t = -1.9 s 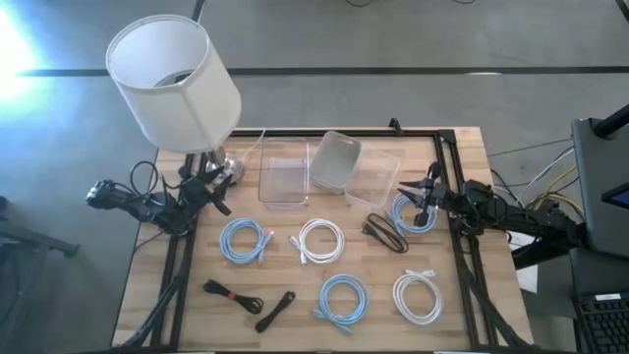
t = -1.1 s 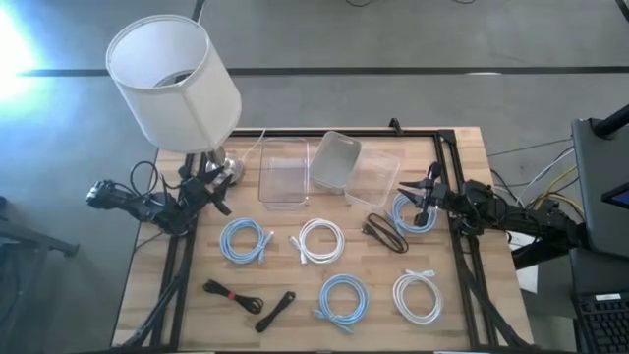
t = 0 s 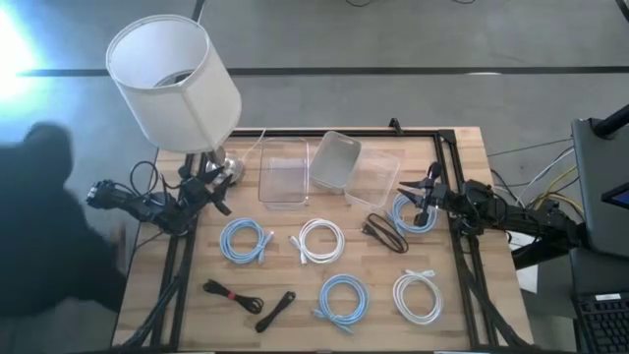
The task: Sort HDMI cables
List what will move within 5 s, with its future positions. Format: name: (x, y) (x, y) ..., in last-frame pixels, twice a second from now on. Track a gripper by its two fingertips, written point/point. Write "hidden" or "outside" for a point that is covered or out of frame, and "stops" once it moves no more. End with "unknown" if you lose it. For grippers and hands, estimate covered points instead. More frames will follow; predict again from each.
robot's left gripper: (224, 168)/(231, 175) (227, 171)/(234, 178) (237, 182)/(241, 190) (242, 182)/(247, 195) (260, 188)/(266, 204) (270, 196)/(275, 211) (273, 201)/(278, 216) stops
robot's right gripper: (398, 189)/(399, 184) (398, 188)/(399, 184) (403, 180)/(404, 176) (407, 179)/(408, 170) (391, 188)/(391, 176) (357, 214)/(356, 204) (328, 225)/(328, 216) (326, 227)/(327, 219) (327, 226)/(327, 219) (323, 228)/(324, 222) (328, 222)/(328, 221)

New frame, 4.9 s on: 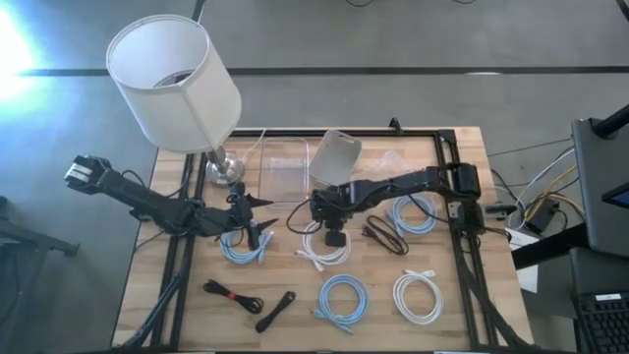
coiled white cable: (325, 243) (327, 217) (355, 175) (377, 164) (381, 171) stops
robot's right gripper: (327, 223)/(327, 223) (330, 200)/(331, 199) (369, 161)/(369, 161) (396, 153)/(396, 152) (391, 163)/(392, 161) (385, 163)/(389, 157) (373, 206)/(375, 198) (400, 255)/(402, 247) (418, 277)/(420, 268) (418, 282)/(420, 271) (420, 277)/(420, 274)

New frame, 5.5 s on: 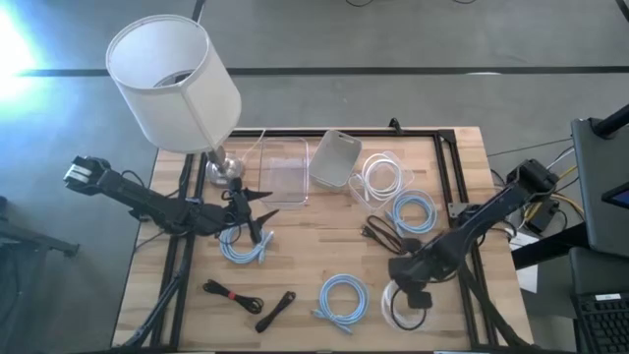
coiled white cable: (407, 302) (383, 251) (377, 195) (379, 177) stops
robot's right gripper: (402, 282)/(402, 279) (381, 230)/(381, 226) (385, 173)/(386, 169) (390, 156)/(392, 153) (385, 168)/(387, 163) (382, 169)/(386, 161) (374, 184)/(378, 175) (386, 212)/(392, 204) (400, 222)/(407, 216) (401, 225)/(408, 219) (393, 227)/(399, 223)

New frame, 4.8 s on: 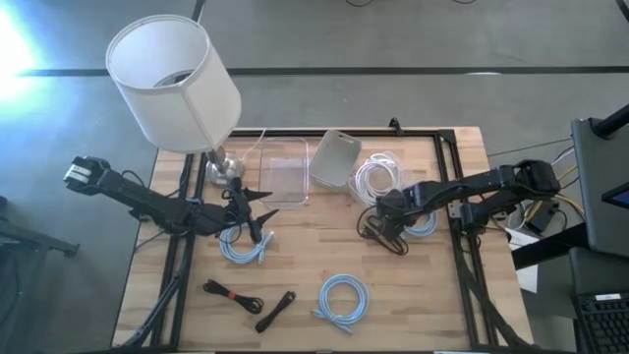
coiled blue cable: (415, 215) (412, 213) (420, 219) (415, 202) (371, 148) (354, 148) (339, 149) (338, 152) (336, 158) stops
robot's left gripper: (272, 193)/(279, 208) (272, 193)/(278, 208) (272, 193)/(278, 208) (272, 193)/(278, 208) (272, 193)/(278, 208) (272, 193)/(278, 208) (272, 193)/(278, 208) (272, 193)/(278, 208) (272, 193)/(278, 208) (270, 202)/(275, 217) (245, 217)/(251, 230)
robot's right gripper: (394, 226)/(401, 221) (394, 229)/(399, 225) (406, 233)/(408, 231) (399, 218)/(401, 216) (355, 168)/(356, 165) (333, 162)/(335, 159) (326, 165)/(328, 162) (325, 168)/(329, 163) (320, 172)/(324, 166) (318, 173)/(321, 167) (310, 184)/(312, 178)

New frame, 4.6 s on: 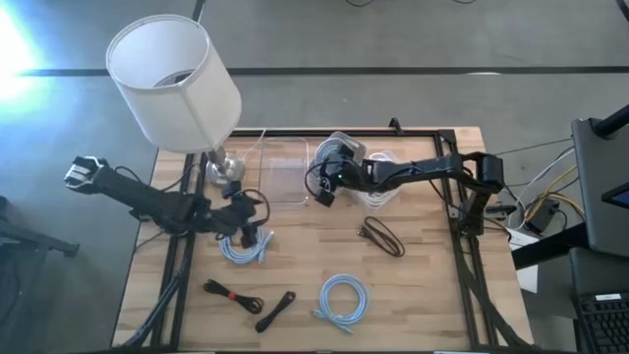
coiled blue cable: (245, 241) (245, 241) (245, 242) (246, 242) (263, 244) (278, 243) (291, 237) (298, 230) (298, 228) (299, 227) (304, 223)
robot's left gripper: (263, 202)/(268, 217) (243, 215)/(249, 229) (240, 218)/(246, 230) (243, 222)/(246, 228) (262, 225)/(262, 226) (278, 220)/(279, 221) (295, 212)/(296, 213) (297, 212)/(297, 212) (297, 207)/(297, 208) (299, 207)/(300, 208) (302, 209)/(303, 210)
robot's right gripper: (316, 175)/(319, 169) (309, 186)/(312, 179) (307, 192)/(309, 185) (307, 192)/(309, 185) (305, 197)/(307, 190) (304, 206)/(306, 200) (305, 224)/(305, 217) (307, 216)/(308, 209) (309, 213)/(310, 207) (310, 216)/(311, 210) (311, 215)/(311, 213)

